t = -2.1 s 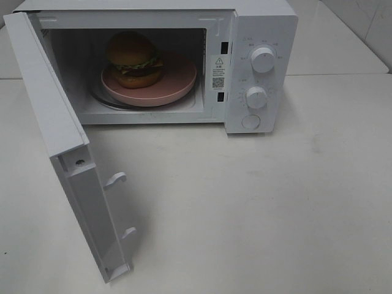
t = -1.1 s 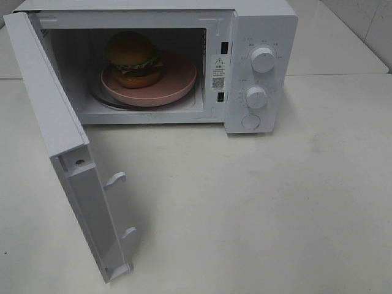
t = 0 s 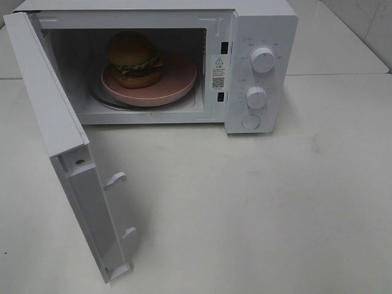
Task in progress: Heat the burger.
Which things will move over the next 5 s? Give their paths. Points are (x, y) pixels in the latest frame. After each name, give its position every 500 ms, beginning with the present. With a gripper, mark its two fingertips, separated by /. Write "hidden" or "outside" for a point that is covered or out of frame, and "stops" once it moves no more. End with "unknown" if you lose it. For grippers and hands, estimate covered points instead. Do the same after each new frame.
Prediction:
white microwave door: (66, 137) (66, 137) (66, 137) (66, 137) (66, 137) (66, 137) (75, 132) (86, 124) (109, 102) (126, 82) (125, 77)
left gripper: outside outside outside outside outside outside outside (61, 115)/(11, 119) (100, 93)/(51, 95) (137, 73)/(88, 73) (159, 71)/(112, 72)

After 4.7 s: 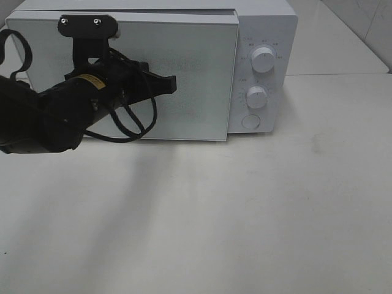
left gripper: (145, 67)/(98, 69) (166, 73)/(120, 74) (177, 77)/(132, 77) (194, 92)/(146, 90) (174, 120)/(121, 117) (113, 150)/(56, 145) outside outside outside outside outside

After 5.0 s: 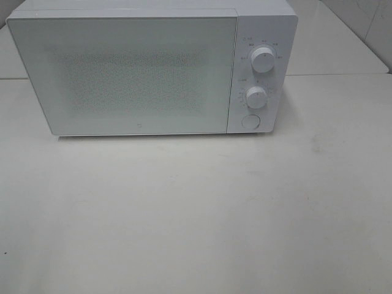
right gripper: outside outside outside outside outside outside outside (368, 73)/(388, 68) (333, 90)/(369, 83) (298, 107)/(350, 99) (280, 118)/(332, 115)

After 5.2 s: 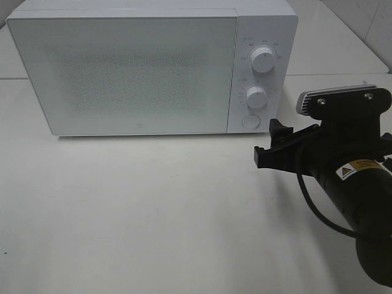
right gripper: (273, 124)/(324, 123) (263, 115)/(312, 115) (249, 106)/(294, 105) (241, 100)/(283, 99) (236, 96)/(277, 96) (238, 96)/(277, 96) (244, 96)/(270, 97) (246, 95)/(267, 99) (247, 92)/(267, 102) (249, 90)/(265, 104) (254, 88)/(259, 107)

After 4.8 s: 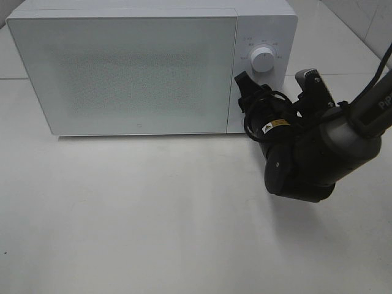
right gripper: (252, 88)/(262, 107) (258, 87)/(255, 108) (261, 88)/(252, 107) (260, 88)/(252, 108) (260, 87)/(252, 109) (256, 90)/(249, 112) (248, 98)/(242, 119) (245, 108)/(239, 130) (266, 130)/(249, 157) (334, 156)/(316, 174) (391, 178)/(373, 187)

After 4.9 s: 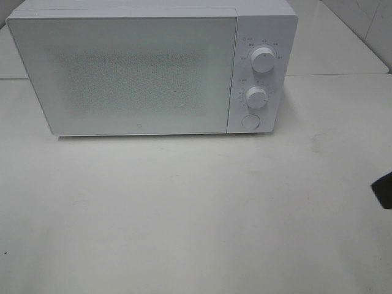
right gripper: (391, 178)/(373, 187) outside outside outside outside outside outside (364, 56)/(391, 52) (349, 80)/(390, 80) (304, 113)/(353, 109) (272, 143)/(325, 140)

